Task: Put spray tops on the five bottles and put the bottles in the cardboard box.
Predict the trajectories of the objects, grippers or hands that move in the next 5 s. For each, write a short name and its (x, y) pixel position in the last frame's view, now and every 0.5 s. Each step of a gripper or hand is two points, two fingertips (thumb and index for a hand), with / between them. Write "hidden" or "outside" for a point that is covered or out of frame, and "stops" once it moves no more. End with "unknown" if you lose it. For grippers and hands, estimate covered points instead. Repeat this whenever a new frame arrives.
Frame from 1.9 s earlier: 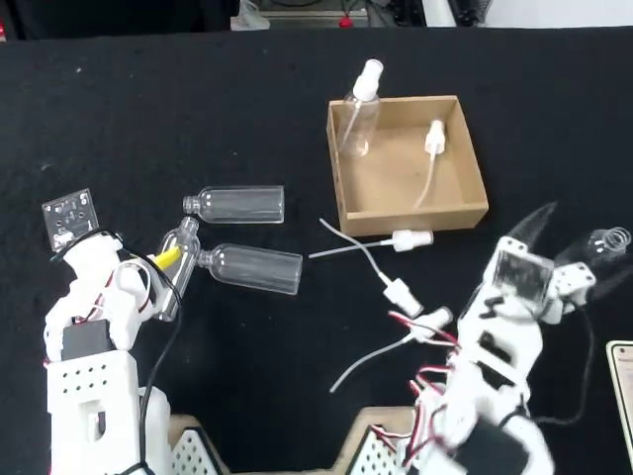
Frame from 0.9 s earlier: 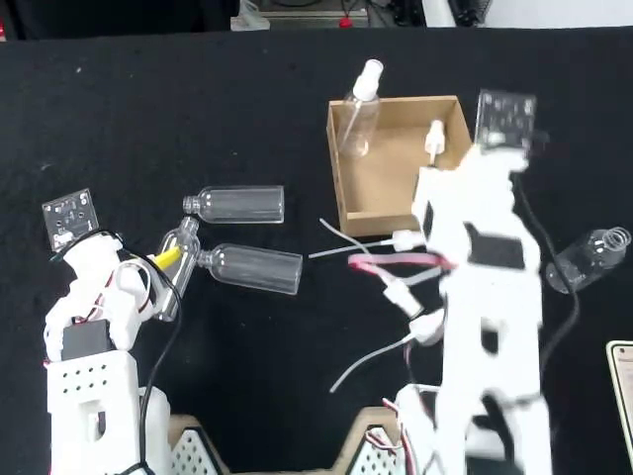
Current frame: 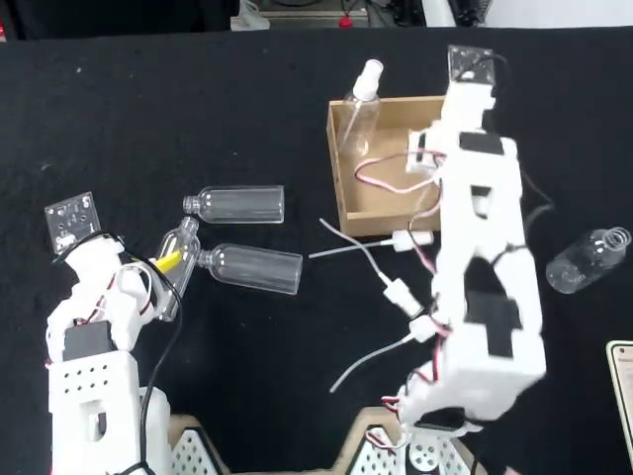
white spray top with tube: (431, 155) (431, 155) (430, 155) (423, 158) (422, 161) (437, 159) (443, 194) (391, 271) (325, 312) (279, 325) (282, 338)
left gripper: (183, 254)/(177, 249) (182, 252)/(176, 248) (182, 250)/(176, 246) (182, 250)/(176, 246) (182, 250)/(176, 246) (182, 250)/(176, 246) (182, 250)/(176, 246) (182, 250)/(176, 246) (192, 253)/(186, 249) (207, 262)/(200, 257) (248, 303)/(241, 299)
right gripper: (439, 134)/(483, 131) (432, 135)/(470, 134) (426, 136)/(458, 136) (425, 135)/(449, 138) (428, 132)/(452, 136) (440, 127)/(464, 132) (443, 156)/(468, 160) (382, 234)/(406, 231) (307, 291)/(327, 279) (257, 321)/(274, 301) (349, 295)/(368, 286)
human hand: outside outside (490, 468)/(483, 413) (495, 470)/(492, 438) (524, 473)/(517, 456) outside outside outside outside outside outside

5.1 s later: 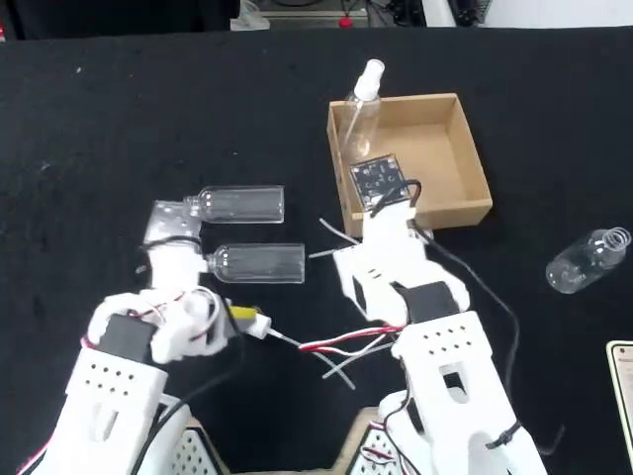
white spray top with tube: (284, 340) (284, 340) (265, 340) (246, 339) (249, 323) (249, 323) (249, 323) (249, 323) (239, 337) (229, 352) (228, 357)
left gripper: (258, 313)/(251, 309) (285, 323)/(275, 318) (270, 321)/(261, 315) (254, 319)/(246, 313) (246, 318)/(239, 309) (255, 282)/(243, 275) (247, 283)/(225, 272) (243, 285)/(212, 287) (245, 300)/(214, 300) (246, 315)/(217, 313) (250, 321)/(216, 319)

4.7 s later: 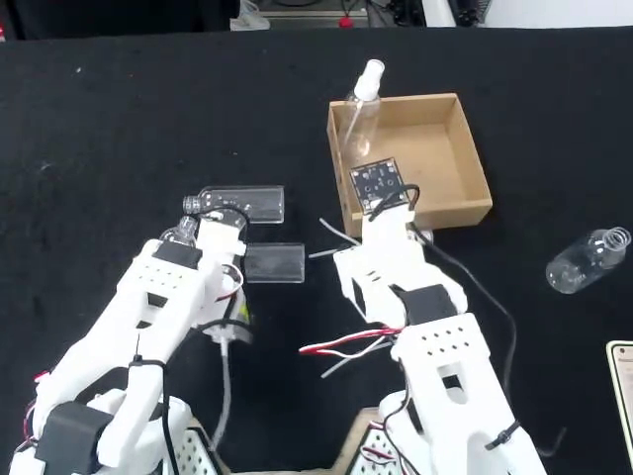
white spray top with tube: (225, 358) (231, 356) (234, 355) (224, 360) (215, 365) (210, 368) (210, 368) (210, 368) (214, 364) (220, 358) (220, 358)
left gripper: (246, 321)/(218, 319) (252, 322)/(215, 319) (255, 323)/(212, 320) (247, 324)/(206, 325) (239, 325)/(199, 331) (232, 327)/(191, 337) (230, 329)/(183, 343) (231, 333)/(188, 348) (243, 329)/(205, 339) (258, 325)/(225, 325) (253, 342)/(220, 328)

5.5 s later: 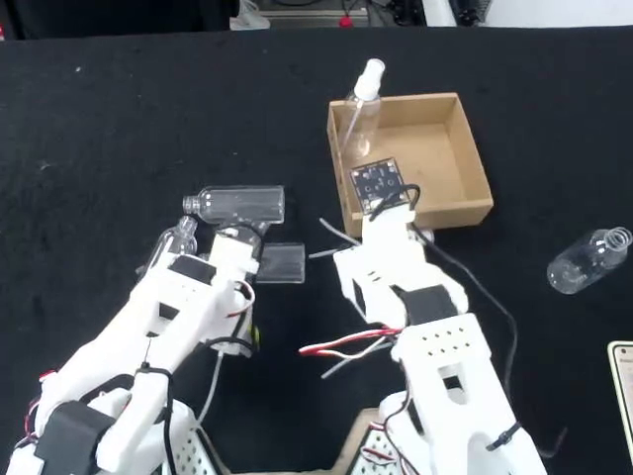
left gripper: (255, 340)/(220, 326) (243, 331)/(216, 323) (241, 327)/(216, 322) stops
right gripper: (372, 289)/(392, 283) (372, 289)/(392, 283) (444, 284)/(475, 288) (534, 277)/(579, 295) (564, 260)/(608, 297) (561, 264)/(606, 296) (555, 257)/(602, 290) (578, 252)/(618, 283) (593, 263)/(627, 293) (593, 268)/(627, 300) (583, 264)/(617, 295)

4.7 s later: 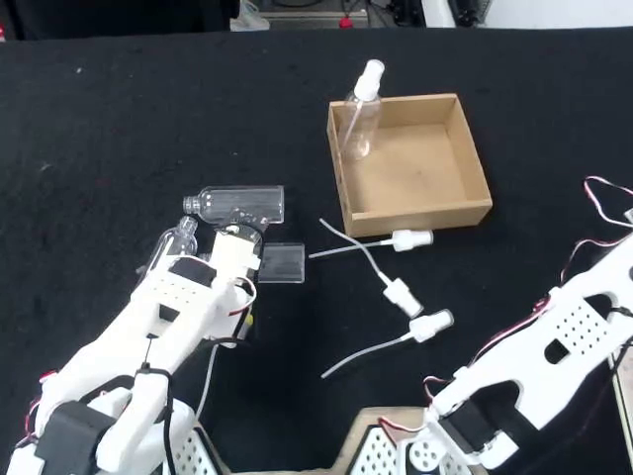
right gripper: (593, 269)/(627, 302) (575, 261)/(611, 291) (557, 264)/(596, 291) (525, 279)/(571, 304) (518, 285)/(564, 310) (516, 294)/(560, 318) (512, 289)/(555, 312) (503, 290)/(548, 312) (492, 302)/(540, 322) (495, 300)/(537, 318) (494, 301)/(535, 318)

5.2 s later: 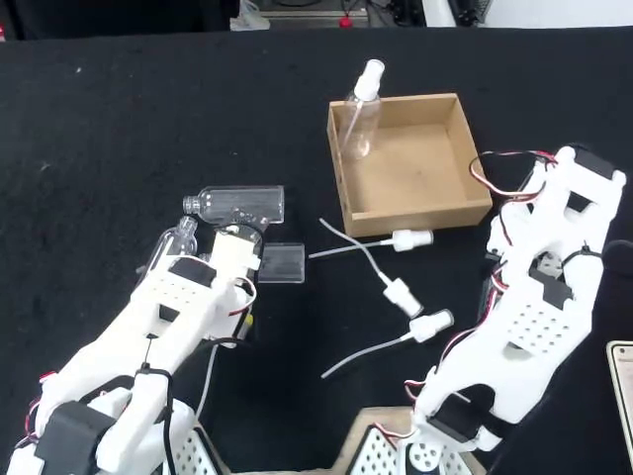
white spray top with tube: (215, 352) (214, 354) (217, 338) (224, 269) (239, 222) (255, 175) (270, 129) (281, 130) (258, 117) (287, 136) (301, 159)
clear plastic bottle: hidden hidden (534, 252) (485, 198) (430, 202) (375, 206) (320, 211) stops
left gripper: (241, 326)/(217, 321) (241, 328)/(217, 323) (253, 317)/(226, 307) (247, 273)/(217, 257) (266, 223)/(227, 210) (284, 174)/(237, 164) (303, 124)/(247, 117) (313, 124)/(256, 113) (295, 113)/(231, 104) (318, 133)/(267, 122) (330, 160)/(283, 147)
right gripper: (492, 302)/(534, 319) (494, 299)/(538, 317) (515, 247)/(559, 265) (465, 210)/(512, 216) (407, 210)/(456, 206) (349, 210)/(399, 197) (292, 210)/(342, 187) stops

